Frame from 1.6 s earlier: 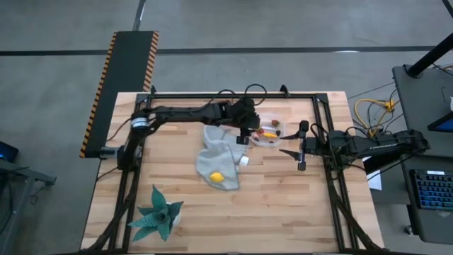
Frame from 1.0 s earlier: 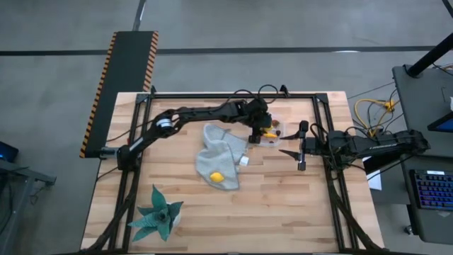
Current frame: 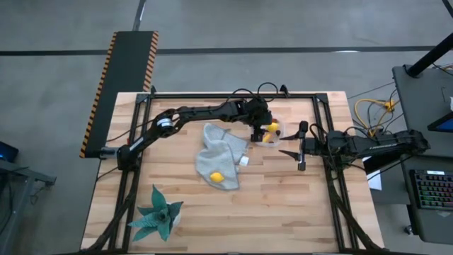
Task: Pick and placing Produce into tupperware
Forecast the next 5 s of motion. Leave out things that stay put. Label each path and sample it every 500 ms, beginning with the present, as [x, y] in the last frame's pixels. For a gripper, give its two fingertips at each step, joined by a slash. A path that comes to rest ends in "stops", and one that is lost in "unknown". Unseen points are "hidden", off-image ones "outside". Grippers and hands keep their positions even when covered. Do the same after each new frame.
robot's left gripper: [269, 120]/[268, 129] [257, 129]/[255, 139] [233, 151]/[231, 162] [220, 168]/[219, 179] [219, 173]/[218, 183] [220, 174]/[219, 184] [220, 176]/[219, 184] [219, 174]/[218, 182] [228, 160]/[227, 168] [244, 136]/[243, 144] [258, 122]/[257, 130]

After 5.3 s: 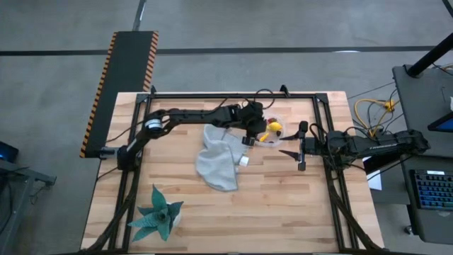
robot's left gripper: [263, 121]/[261, 128] [265, 121]/[263, 128] [265, 118]/[263, 126] [264, 116]/[263, 126] [264, 112]/[263, 125] [260, 131]/[259, 136] [231, 159]/[231, 159] [198, 153]/[198, 153] [175, 148]/[175, 148] [177, 156]/[177, 156] [176, 154]/[176, 154]
robot's right gripper: [279, 150]/[279, 140] [279, 150]/[279, 140] [279, 150]/[279, 140] [279, 150]/[279, 140] [279, 150]/[279, 140] [279, 150]/[279, 140] [279, 150]/[279, 140] [279, 149]/[279, 140] [279, 149]/[279, 139] [279, 149]/[279, 139] [283, 150]/[283, 149]

